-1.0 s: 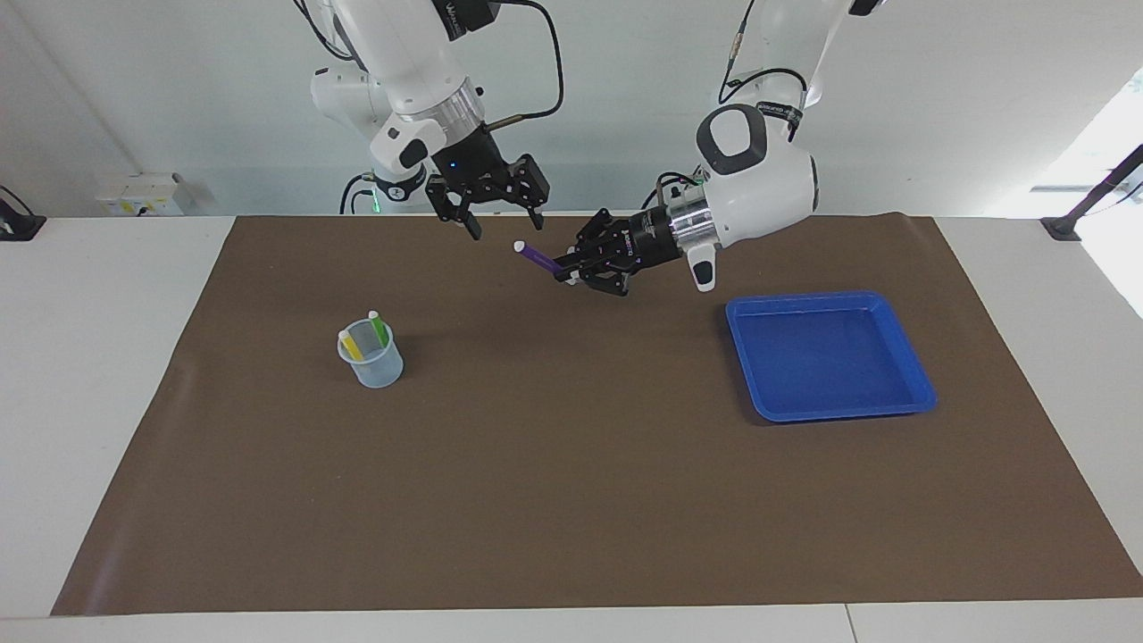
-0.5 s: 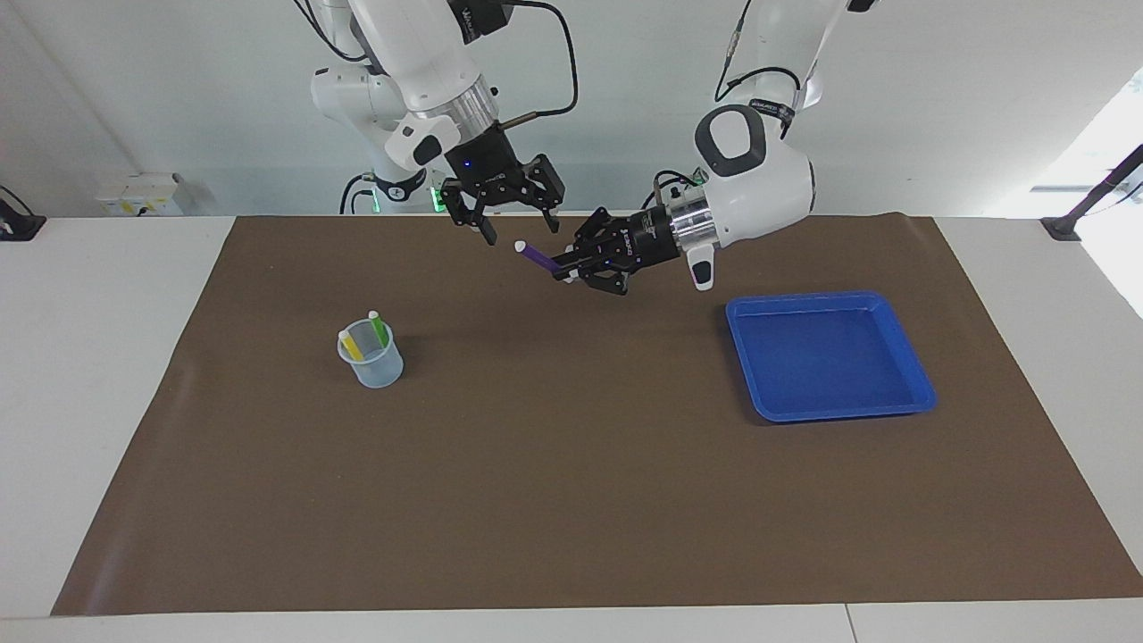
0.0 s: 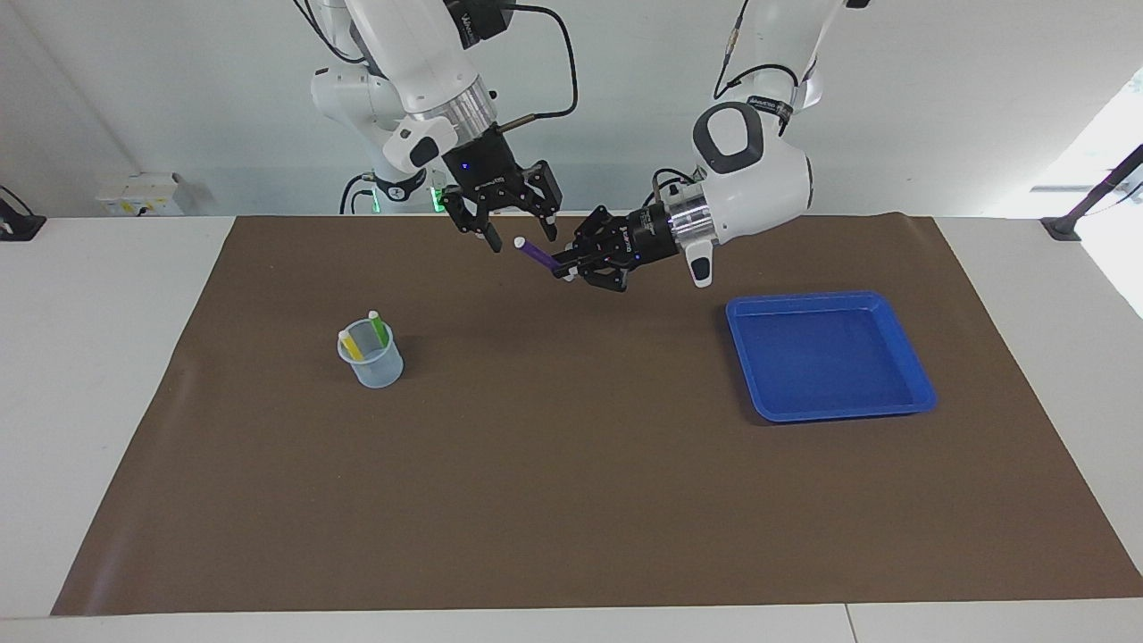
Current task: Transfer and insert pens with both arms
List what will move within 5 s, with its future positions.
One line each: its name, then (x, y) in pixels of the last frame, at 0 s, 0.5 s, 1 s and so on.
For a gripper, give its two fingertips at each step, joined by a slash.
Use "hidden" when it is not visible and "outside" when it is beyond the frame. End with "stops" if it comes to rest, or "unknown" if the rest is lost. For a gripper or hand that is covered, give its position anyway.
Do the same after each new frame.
purple pen: (545, 259) (546, 259) (545, 261) (482, 282) (391, 295) (350, 306) (350, 313) (356, 323) (360, 335) (363, 340) (366, 341)
robot's left gripper: (555, 274)/(554, 265) (555, 274)/(553, 265) (556, 277)/(552, 259) (567, 285)/(557, 235) (601, 296)/(600, 253) (687, 308)/(706, 273) (749, 314)/(780, 285) (797, 298)/(837, 278) (838, 232)/(894, 224) (831, 196)/(892, 194) (833, 228)/(895, 227)
robot's right gripper: (500, 247)/(553, 236) (527, 248)/(539, 245) (526, 249)/(538, 246) (466, 277)/(478, 276) (366, 283)/(378, 282) (325, 295)/(338, 294) (336, 300)/(348, 299) (344, 312)/(355, 311) (349, 323)/(359, 322) (354, 330)/(365, 329) (350, 330)/(369, 328)

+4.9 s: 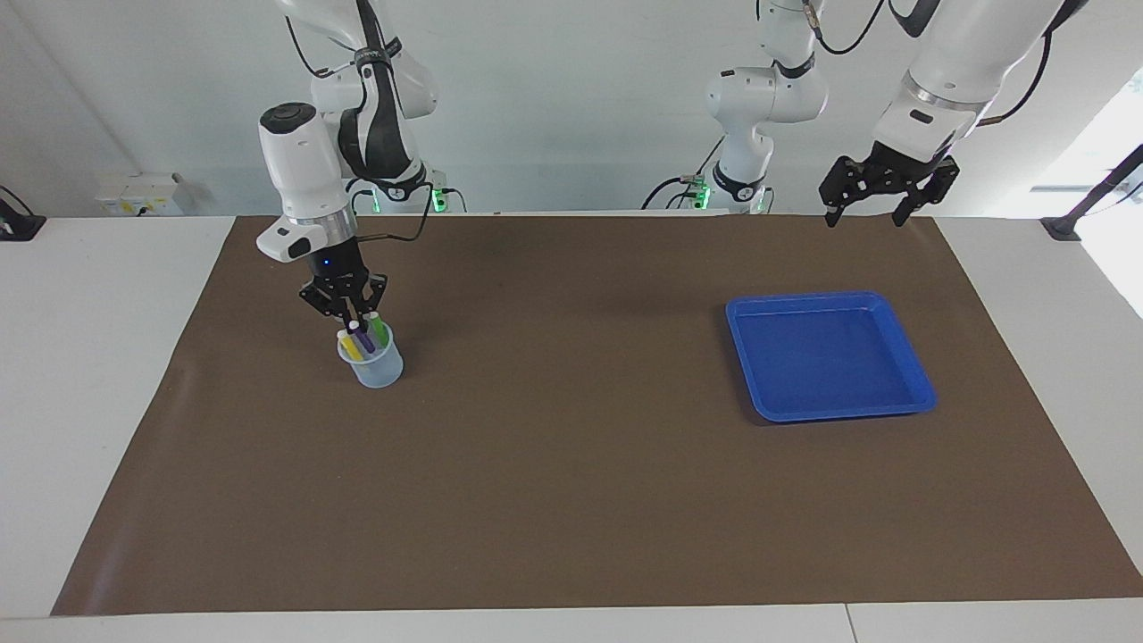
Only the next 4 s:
robot's left gripper: (834, 221)/(896, 220) (836, 230)/(898, 229) (835, 231)/(896, 230) (841, 218)/(904, 217) (851, 187)/(916, 185) (852, 183)/(917, 181) (852, 182)/(917, 180) (841, 196)/(903, 194) (811, 244)/(869, 247)
robot's right gripper: (354, 330)/(366, 329) (339, 329)/(378, 325) (323, 323)/(378, 317) (282, 293)/(342, 289) (239, 250)/(304, 247) (225, 235)/(291, 235) (227, 237)/(292, 238) (235, 240)/(301, 240) (246, 242)/(312, 242)

